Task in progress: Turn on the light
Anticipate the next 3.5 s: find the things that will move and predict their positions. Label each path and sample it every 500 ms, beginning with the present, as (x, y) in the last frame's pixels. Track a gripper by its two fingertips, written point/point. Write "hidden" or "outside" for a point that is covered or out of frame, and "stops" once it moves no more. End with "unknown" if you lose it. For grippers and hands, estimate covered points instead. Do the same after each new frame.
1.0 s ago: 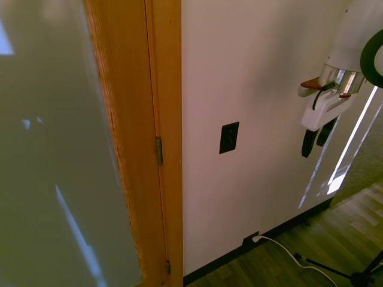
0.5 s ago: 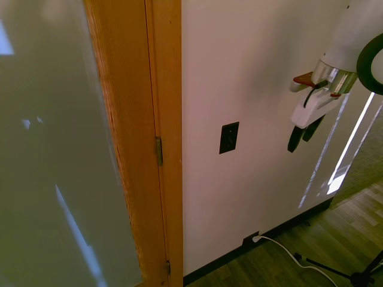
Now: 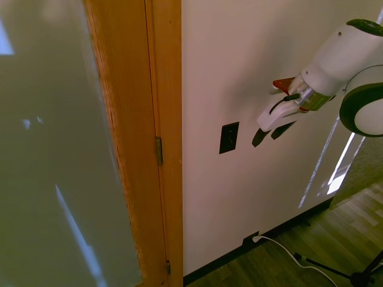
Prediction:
robot gripper: (254, 146)/(273, 139) (245, 145)/(266, 139) (227, 148)/(248, 141) (222, 150)/(243, 144) (222, 150)/(238, 146) (225, 149)/(231, 147) (229, 146)/(232, 145) (231, 141)/(234, 140)

